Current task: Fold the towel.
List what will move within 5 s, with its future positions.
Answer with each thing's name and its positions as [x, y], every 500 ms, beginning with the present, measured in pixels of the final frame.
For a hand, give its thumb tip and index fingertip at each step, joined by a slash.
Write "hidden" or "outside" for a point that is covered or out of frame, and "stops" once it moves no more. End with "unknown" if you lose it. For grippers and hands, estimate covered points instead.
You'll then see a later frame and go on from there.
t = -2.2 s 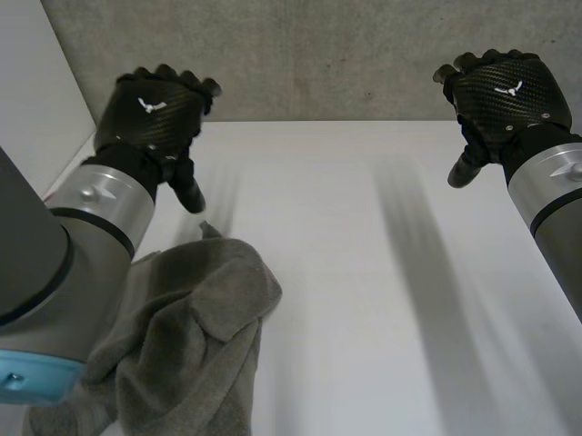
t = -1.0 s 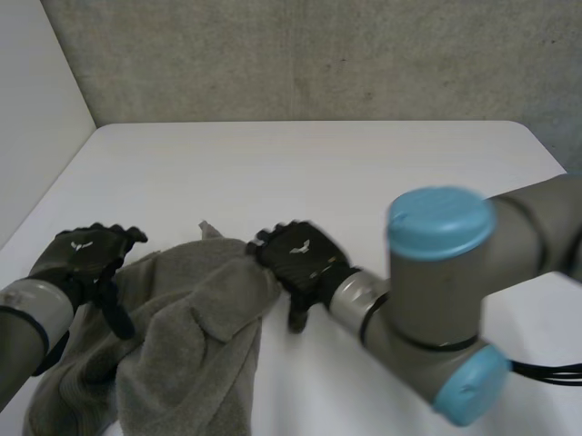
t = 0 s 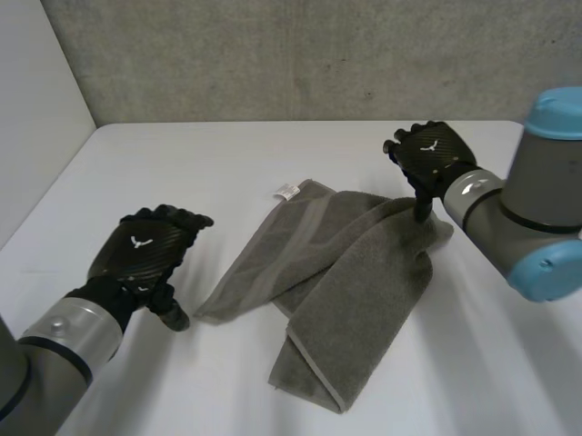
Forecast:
gray towel: [338, 280] [338, 280] [341, 279] [341, 279] [324, 257] [303, 239] [307, 257] [316, 265] [311, 274] [298, 267] [282, 254]
left robot hand: [181, 325]/[210, 223] [222, 336]/[249, 273] [222, 294]/[242, 258] [214, 282]/[229, 245] [197, 231]/[211, 200] [164, 208]/[176, 177] [158, 243]/[171, 214] [179, 229]/[193, 198] [178, 237]/[194, 206] [171, 242]/[185, 211] [162, 249]/[173, 219]
right robot hand: [421, 217]/[387, 149] [387, 371]/[344, 280] [361, 399]/[308, 319] [351, 422]/[298, 363] [387, 286]/[346, 241] [388, 224]/[358, 191] [399, 246]/[383, 210] [390, 254]/[377, 203] [375, 280]/[362, 242] [375, 290]/[357, 254] [368, 289]/[345, 243]

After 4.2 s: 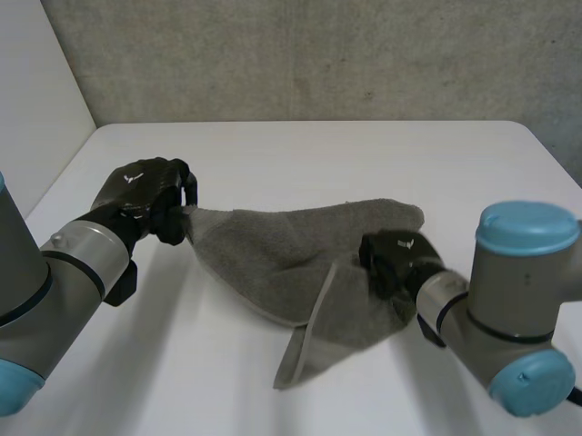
gray towel: [307, 274] [291, 262] [275, 249] [261, 242] [251, 243] [247, 243] stops
left robot hand: [176, 238]/[192, 206] [167, 245]/[180, 214] [158, 252]/[169, 222] [141, 244]/[149, 216] [115, 219]/[121, 193] [107, 216]/[112, 190] [108, 220]/[113, 192] [109, 222]/[115, 194] [111, 224]/[116, 196] stops
right robot hand: [379, 291]/[365, 262] [372, 290]/[352, 250] [365, 289]/[339, 238] [361, 302]/[336, 246] [358, 328]/[341, 276] [345, 321]/[321, 274] [361, 314]/[341, 277] [364, 307]/[345, 276] [358, 299]/[339, 269] [356, 295]/[334, 263] [351, 289]/[327, 256]

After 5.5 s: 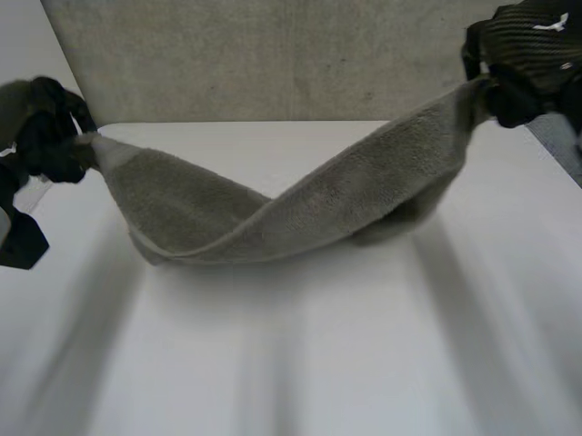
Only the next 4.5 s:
gray towel: [296, 193] [283, 74] [276, 115] [278, 232] [283, 239] [283, 248] [284, 250] [286, 246] [293, 242] [300, 239]
left robot hand: [84, 165]/[93, 132] outside outside [131, 288]/[139, 258] [122, 293]/[135, 244] [120, 326]/[166, 263] [123, 336]/[172, 272] [120, 301]/[148, 257] [100, 284]/[122, 244] [82, 277]/[102, 236]
right robot hand: [496, 107]/[473, 77] outside outside [456, 277]/[428, 240] [490, 275]/[469, 237] [483, 284]/[463, 247] [481, 288]/[461, 251] [483, 287]/[463, 251] [511, 272]/[487, 237] [539, 256]/[512, 223]

